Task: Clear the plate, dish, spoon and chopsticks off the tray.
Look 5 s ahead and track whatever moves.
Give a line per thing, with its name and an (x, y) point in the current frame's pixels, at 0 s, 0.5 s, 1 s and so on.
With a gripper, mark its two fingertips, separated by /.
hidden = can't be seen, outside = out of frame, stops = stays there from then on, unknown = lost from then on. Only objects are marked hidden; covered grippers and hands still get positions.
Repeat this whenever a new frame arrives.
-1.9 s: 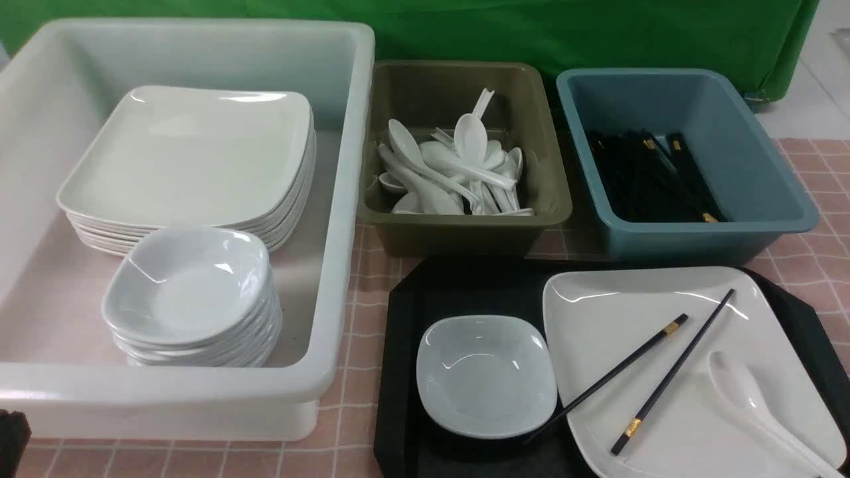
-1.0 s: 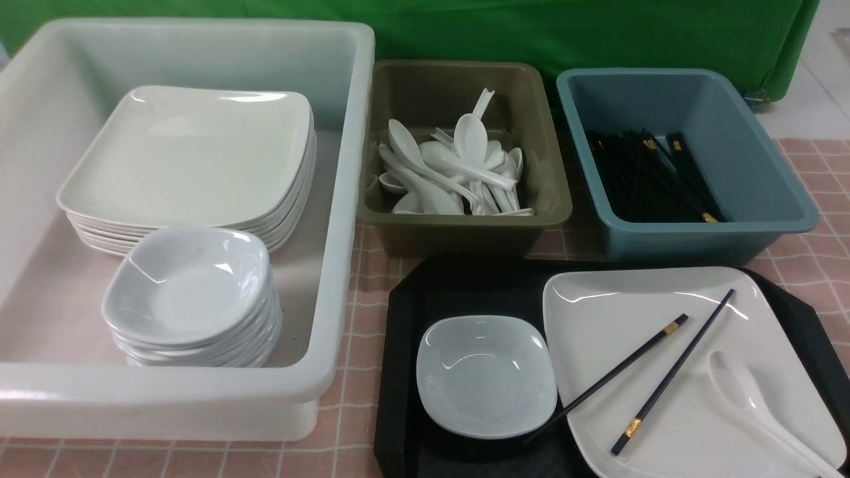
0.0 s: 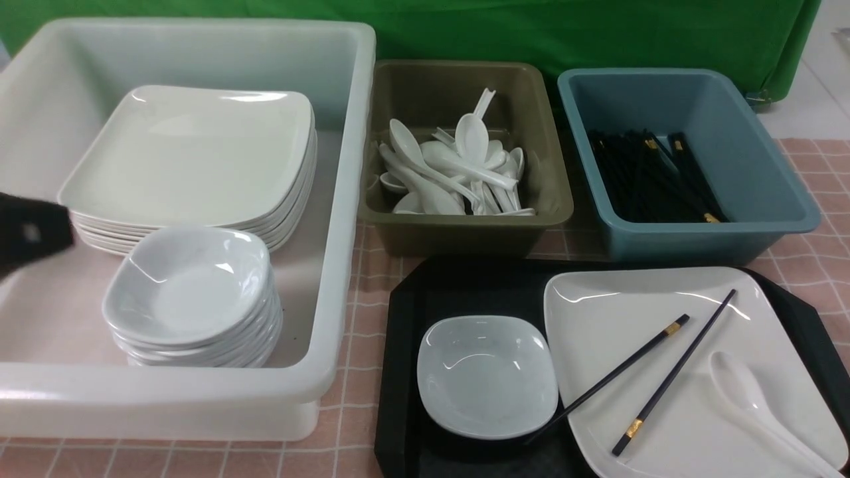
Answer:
white soup spoon: (768, 413) (768, 413) (768, 413) (775, 376) (691, 245) (524, 113) (470, 159) hidden hidden hidden hidden
black chopstick with gold band: (673, 372) (673, 372) (673, 372) (673, 372) (673, 372) (673, 372) (673, 372) (673, 372) (675, 374) (683, 385) (696, 348)
robot's left gripper: (55, 220)/(57, 220) (360, 288)/(360, 288) (601, 338)/(602, 338) (584, 319)/(585, 320) (454, 177)/(455, 177) (347, 154)/(348, 155) (398, 205)/(399, 205) (499, 371)/(500, 372) (495, 361)/(495, 362) (493, 361)/(494, 362) (497, 353)/(497, 354)
robot's right gripper: outside outside (775, 433)/(827, 416) (757, 435)/(790, 421) (660, 249)/(684, 246) (491, 74)/(511, 78) (556, 93)/(576, 92) (679, 334)/(733, 338) (643, 394)/(707, 405) (668, 405)/(679, 406) (703, 413)/(714, 414)

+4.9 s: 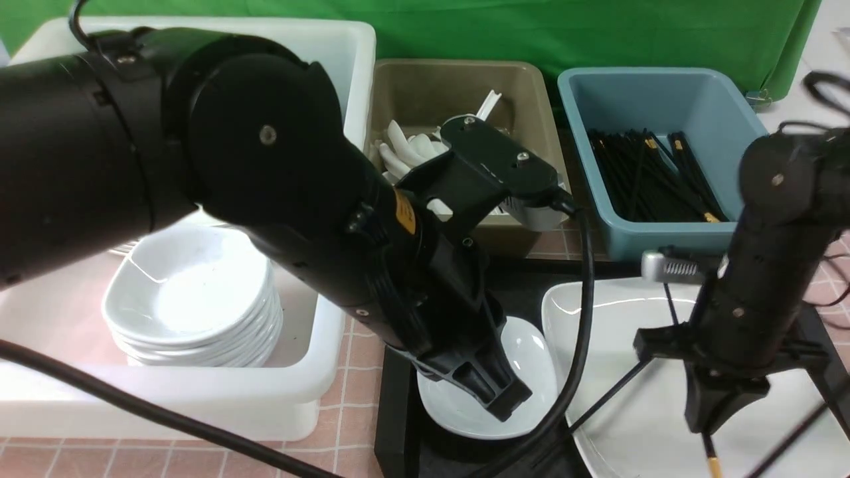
black chopstick with gold band: (692, 385) (712, 199) (698, 124) (659, 178) stops
black chopstick with gold band: (611, 393) (611, 393) (611, 393) (611, 393) (615, 393) (624, 392) (651, 386) (677, 240) (684, 123) (652, 171) (667, 177)
robot's left gripper: (493, 359)/(494, 360) (565, 198)/(566, 199) (552, 154)/(553, 155) (524, 220)/(525, 221) (483, 285)/(484, 286) (475, 300)/(475, 301) (474, 301)/(475, 302) (556, 118)/(557, 119) (561, 166)/(562, 167) (495, 338)/(496, 338) (485, 286)/(488, 289)
robot's right gripper: (691, 421)/(702, 422) (731, 224)/(742, 226) (664, 135)/(677, 138) (661, 121)/(693, 125) (627, 335)/(699, 344) (604, 382)/(668, 389) (632, 369)/(641, 369) (671, 130)/(680, 131) (684, 110)/(697, 113) (745, 115)/(759, 114) (781, 297)/(783, 296)

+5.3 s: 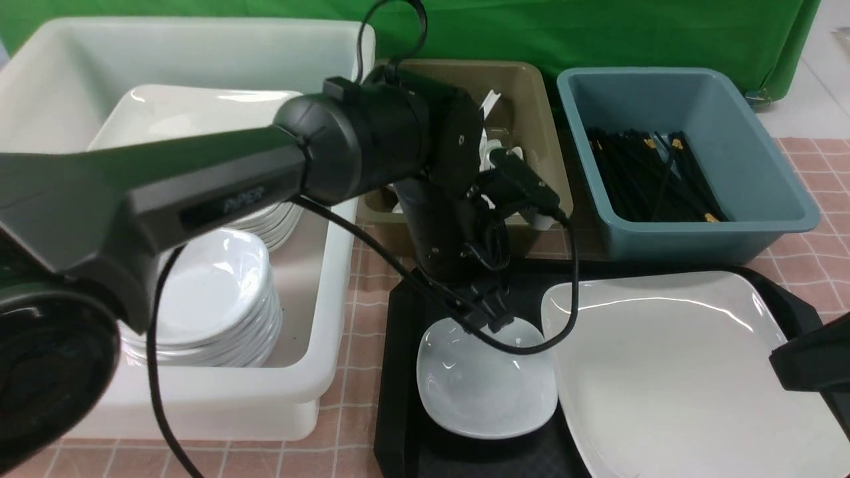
small white dish: (487, 376) (487, 376) (489, 320) (491, 264) (340, 268) (188, 273) (168, 276) (180, 278) (187, 280) stops
large white square plate: (692, 384) (692, 384) (692, 384) (692, 384) (692, 384) (692, 384) (692, 384) (692, 384) (691, 385) (688, 389) (672, 375)
robot's left gripper: (464, 296)/(483, 321) (454, 320)/(479, 354) (452, 341)/(460, 350) (458, 202)/(460, 204) (149, 142)/(152, 142) (96, 262)/(110, 256) (150, 138)/(173, 136) (543, 281)/(552, 284) (530, 297)/(578, 310) (563, 311)/(579, 315) (583, 251)/(587, 253)
robot's right gripper: (785, 365)/(787, 363) (768, 349)/(770, 347) (766, 329)/(768, 327) (751, 246)/(752, 243) (534, 188)/(535, 185) (462, 204)/(464, 201) (728, 173)/(731, 171) outside outside outside outside

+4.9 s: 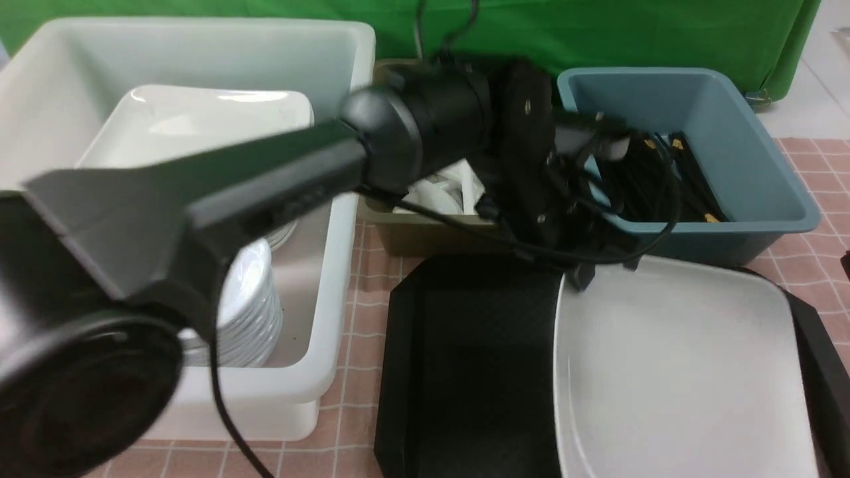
large white square plate: (681, 384) (611, 304) (400, 106) (140, 60) (149, 101) (175, 129) (189, 150) stops
robot's left gripper: (578, 271)/(584, 273) (580, 178)/(582, 179) outside outside (36, 98)/(38, 95) (58, 168)/(80, 151) (46, 107)/(77, 94) outside (94, 360)/(95, 360) (68, 337)/(70, 337) (49, 327)/(51, 328)
robot's right gripper: outside outside (747, 83)/(749, 81) (511, 33)/(514, 30) (419, 24)/(422, 22) (418, 21)/(421, 19) outside outside outside outside outside

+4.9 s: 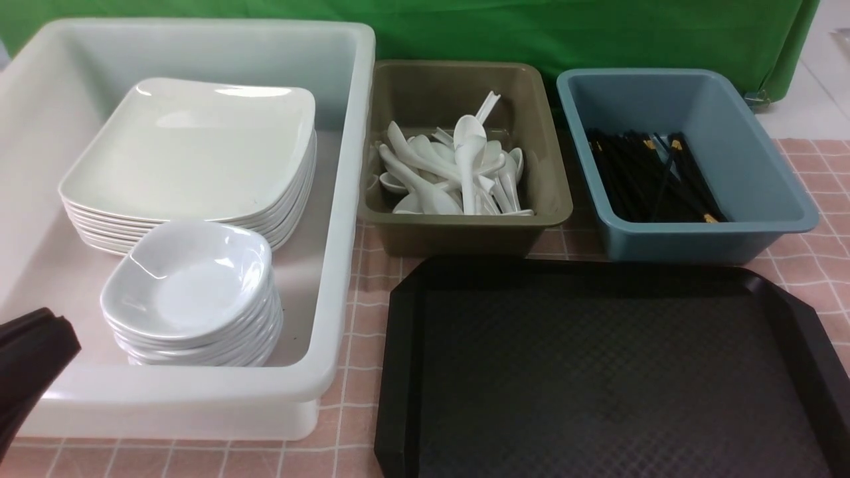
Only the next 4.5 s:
robot's left gripper: (59, 329)/(61, 330) (0, 393)/(2, 393) (15, 418)/(17, 418) stops

